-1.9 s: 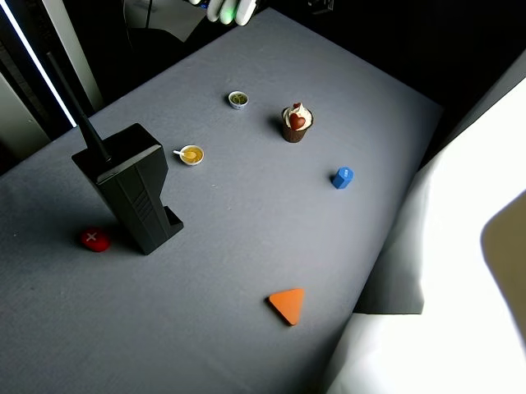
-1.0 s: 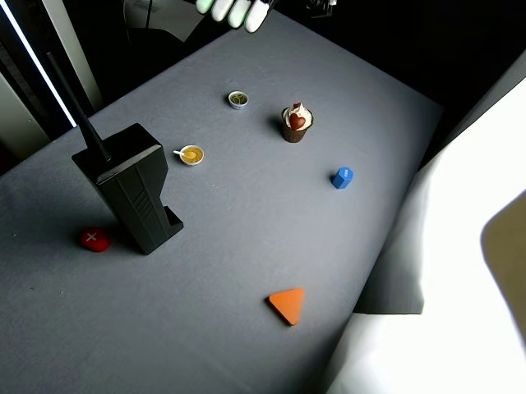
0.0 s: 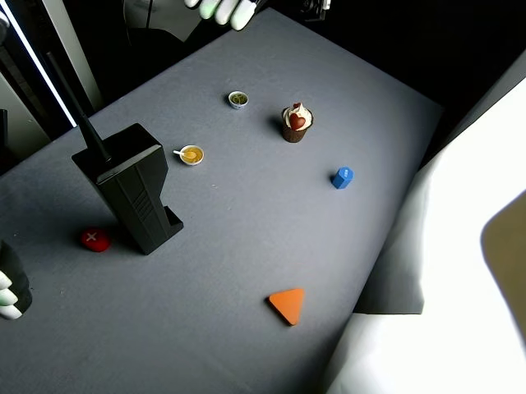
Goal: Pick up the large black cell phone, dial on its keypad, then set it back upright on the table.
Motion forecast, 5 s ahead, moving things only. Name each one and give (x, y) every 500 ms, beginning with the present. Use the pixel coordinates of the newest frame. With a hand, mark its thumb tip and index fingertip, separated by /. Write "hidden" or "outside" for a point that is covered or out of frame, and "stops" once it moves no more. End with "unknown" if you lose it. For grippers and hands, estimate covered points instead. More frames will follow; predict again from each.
left robot hand: (5, 26)/(2, 253) outside outside (1, 15)/(14, 170) (4, 7)/(51, 177) (23, 1)/(83, 172) (60, 26)/(92, 181) (84, 52)/(107, 194) (100, 72)/(129, 201) (115, 92)/(144, 215) (127, 108)/(157, 226)
right robot hand: (210, 0)/(189, 5) (204, 0)/(176, 1) (199, 0)/(167, 0) (196, 0)/(165, 4) (191, 0)/(165, 26) (196, 0)/(176, 40) (208, 0)/(195, 42) (214, 0)/(205, 48) (219, 0)/(211, 56) stops

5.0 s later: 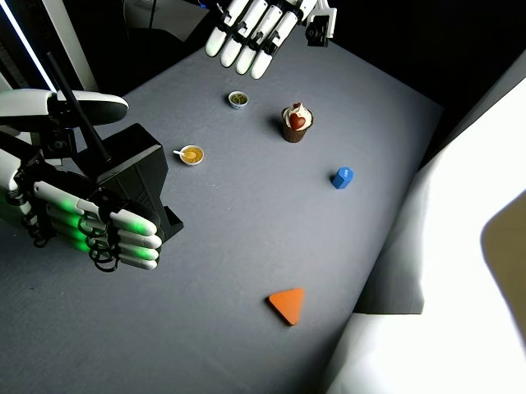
large black cell phone: (128, 182) (130, 182) (133, 184) (133, 180) (132, 177) (132, 175) (132, 176) (132, 176) (132, 177) (132, 174) (132, 164)
left robot hand: (127, 108)/(157, 226) (135, 118)/(162, 244) (144, 121)/(171, 248) (145, 114)/(175, 241) (146, 106)/(181, 227) (148, 98)/(187, 214) (147, 94)/(187, 203) (145, 93)/(186, 201) (145, 109)/(183, 205) (146, 120)/(182, 197) (144, 107)/(187, 165)

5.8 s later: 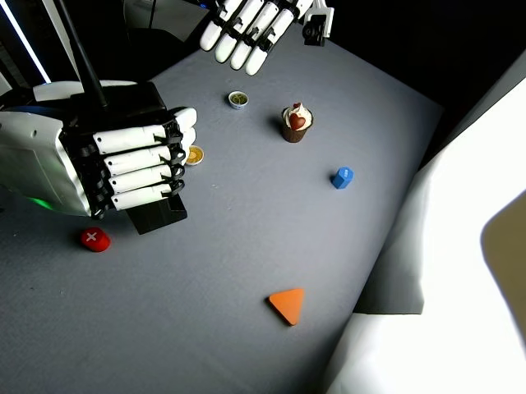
large black cell phone: (131, 149) (134, 129) (135, 101) (136, 74) (135, 71) (135, 69) (134, 71) (134, 72) (133, 70) (133, 67) (131, 73)
left robot hand: (141, 87)/(193, 114) (133, 62)/(196, 83) (130, 31)/(195, 46) (127, 0)/(194, 8) (127, 0)/(194, 5) (127, 0)/(193, 4) (127, 0)/(194, 5) (127, 0)/(194, 6) (126, 0)/(194, 4) (125, 0)/(193, 2) (123, 4)/(191, 7)
right robot hand: (215, 0)/(205, 48) (242, 4)/(242, 68) (245, 11)/(241, 80) (247, 18)/(240, 91) (228, 17)/(210, 75) (216, 17)/(190, 64) (229, 18)/(210, 70) (242, 20)/(229, 76) (214, 16)/(190, 63) (199, 15)/(168, 63) (213, 18)/(184, 76)

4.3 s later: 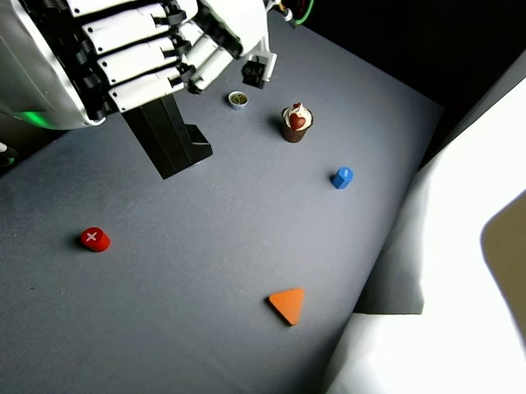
large black cell phone: (133, 68) (132, 66) (131, 95) (132, 119) (133, 134) (134, 150) (134, 158) (132, 166) (127, 174) (130, 176) (131, 177)
left robot hand: (126, 0)/(193, 2) (124, 0)/(192, 1) (119, 16)/(190, 24) (119, 37)/(191, 49) (124, 56)/(192, 72) (128, 76)/(193, 95) (140, 89)/(195, 113) (145, 102)/(193, 129) (146, 116)/(189, 144) (152, 122)/(191, 150) (154, 126)/(191, 154)
right robot hand: (191, 12)/(159, 52) (211, 19)/(182, 79) (206, 12)/(177, 50) (204, 6)/(177, 35) (209, 3)/(185, 37) (214, 0)/(192, 40) (208, 0)/(206, 71) (205, 1)/(215, 86) (203, 2)/(219, 90) (191, 5)/(203, 90) (190, 2)/(202, 88)

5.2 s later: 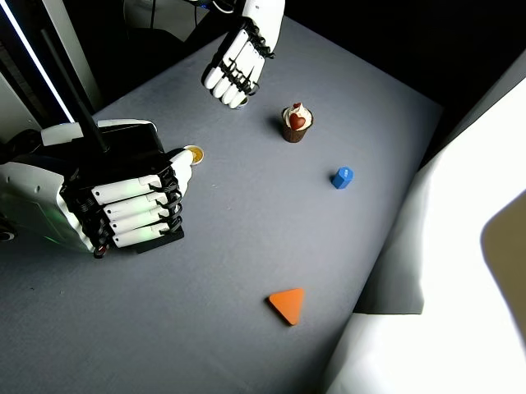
left robot hand: (154, 127)/(190, 155) (150, 130)/(185, 157) (147, 132)/(181, 160) (144, 135)/(176, 162) (143, 134)/(176, 160) (142, 133)/(175, 159) (141, 132)/(192, 173) (122, 111)/(188, 189) (103, 90)/(184, 204) (90, 75)/(182, 212) (83, 65)/(177, 207)

